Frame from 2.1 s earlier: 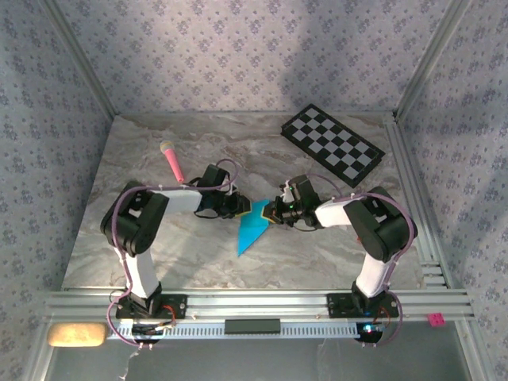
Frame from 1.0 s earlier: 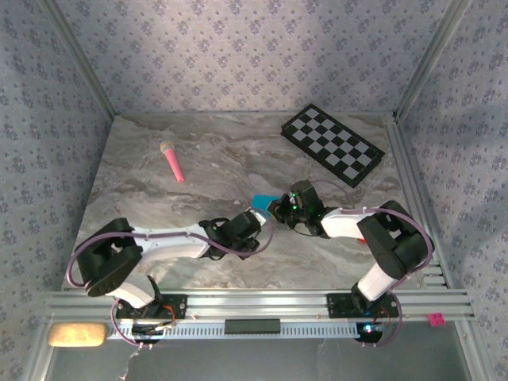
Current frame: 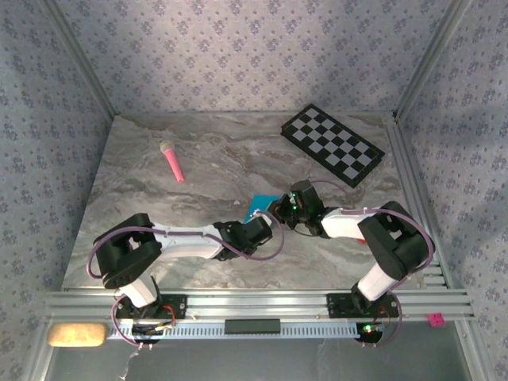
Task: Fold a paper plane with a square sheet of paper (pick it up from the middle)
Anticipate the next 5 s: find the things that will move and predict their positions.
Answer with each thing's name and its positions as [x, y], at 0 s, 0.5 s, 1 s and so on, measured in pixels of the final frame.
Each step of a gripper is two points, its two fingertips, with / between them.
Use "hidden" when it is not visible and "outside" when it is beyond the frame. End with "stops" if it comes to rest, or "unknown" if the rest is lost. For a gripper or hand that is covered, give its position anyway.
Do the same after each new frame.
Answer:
robot's left gripper: [246, 233]/[249, 236] [247, 235]/[248, 236] [250, 237]/[252, 239] [251, 236]/[254, 238] [257, 236]/[257, 236] [259, 236]/[259, 236] [259, 238]/[259, 238] [256, 238]/[257, 238] stops
robot's right gripper: [268, 210]/[268, 210] [269, 211]/[271, 214] [280, 212]/[285, 217] [284, 213]/[293, 220] [281, 223]/[287, 227] [273, 220]/[275, 221] [269, 217]/[271, 218] [264, 223]/[266, 224] stops

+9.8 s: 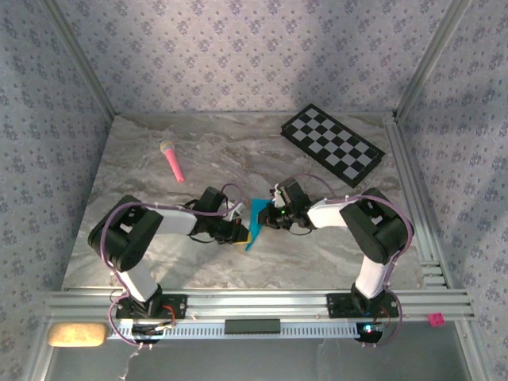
robot's left gripper: [250, 241]/[250, 241] [250, 244]/[251, 244] [250, 246]/[250, 246] [249, 248]/[250, 247] [247, 252]/[248, 252] [243, 255]/[244, 254] [256, 232]/[257, 232] [255, 237]/[256, 237] [251, 244]/[252, 244] [245, 255]/[245, 255] [245, 247]/[245, 247]

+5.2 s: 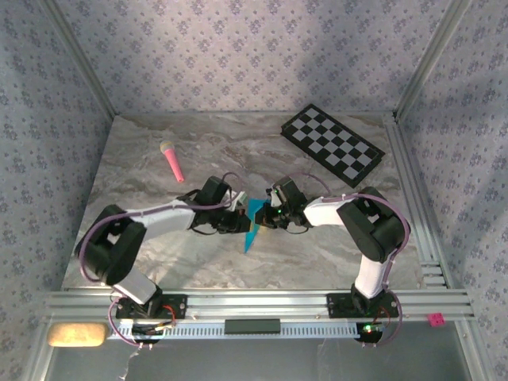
robot's left gripper: [252, 230]/[252, 230] [252, 231]/[253, 231] [251, 237]/[252, 237] [251, 242]/[251, 242] [251, 242]/[251, 242] [251, 242]/[251, 242] [251, 242]/[251, 242] [250, 242]/[250, 243] [254, 229]/[254, 229] [266, 236]/[266, 236] [262, 241]/[262, 241]
robot's right gripper: [256, 222]/[257, 222] [256, 221]/[257, 222] [269, 215]/[271, 215] [261, 225]/[263, 225] [262, 224]/[263, 224] [276, 210]/[277, 210] [265, 214]/[267, 215] [268, 222]/[268, 222] stops

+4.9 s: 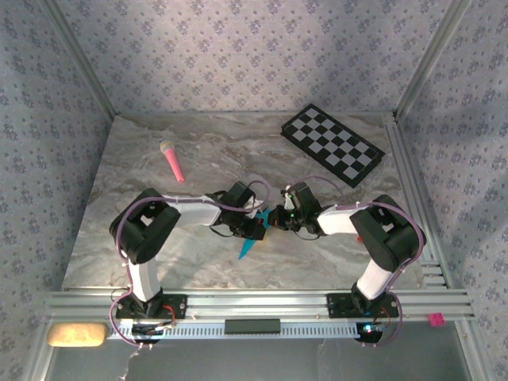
robot's left gripper: [263, 239]/[264, 239] [248, 253]/[249, 253] [243, 251]/[243, 251] [256, 232]/[256, 232] [253, 235]/[254, 235] [253, 235]/[254, 235] [253, 235]/[254, 235] [255, 234]/[256, 234] [243, 225]/[246, 225] [245, 236]/[249, 235] [249, 238]/[253, 237]
robot's right gripper: [268, 221]/[269, 221] [268, 221]/[268, 221] [268, 220]/[268, 220] [268, 220]/[269, 220] [267, 218]/[268, 219] [261, 224]/[261, 224] [279, 208]/[280, 209] [279, 205]/[282, 206] [275, 222]/[279, 223] [269, 225]/[273, 226] [265, 224]/[269, 225]

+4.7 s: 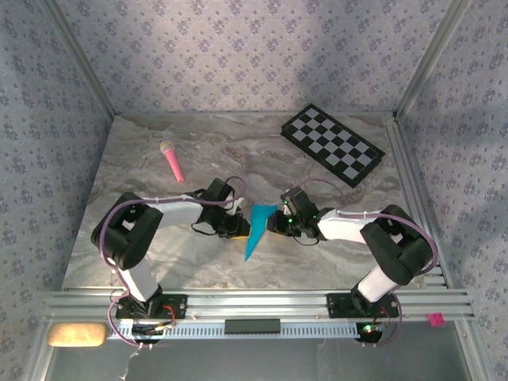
blue folded paper: [259, 224] [260, 222] [259, 217] [255, 212] [253, 216] [253, 218] stops
robot's right gripper: [268, 226]/[273, 227] [264, 224]/[268, 225] [268, 219]/[275, 222] [256, 211]/[266, 214] [256, 217]/[262, 219] [260, 220]/[262, 221] stops

